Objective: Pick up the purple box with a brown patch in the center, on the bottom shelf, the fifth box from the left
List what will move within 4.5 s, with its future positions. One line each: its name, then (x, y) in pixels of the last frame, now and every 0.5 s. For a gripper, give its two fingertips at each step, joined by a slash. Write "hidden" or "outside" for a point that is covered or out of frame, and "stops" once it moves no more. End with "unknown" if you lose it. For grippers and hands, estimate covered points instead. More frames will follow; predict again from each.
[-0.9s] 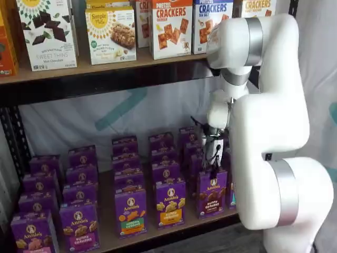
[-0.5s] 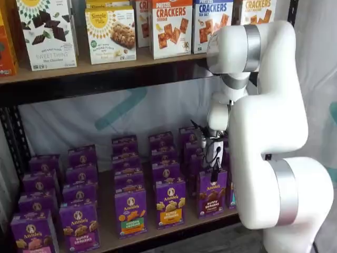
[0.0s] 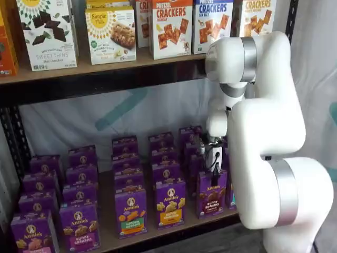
purple chocolate Bunny Grahams box: (212, 193) (212, 193) (212, 193) (212, 193) (212, 193) (212, 193) (212, 193) (214, 196) (217, 198) (218, 199)
robot gripper: (215, 186)/(211, 174) (214, 190)/(210, 179) (213, 191)/(210, 182) (213, 191)/(210, 183) (212, 191)/(210, 184) (212, 190)/(210, 184) (212, 190)/(210, 184) (214, 191)/(212, 186) (216, 192)/(215, 187) (218, 193)/(216, 187)

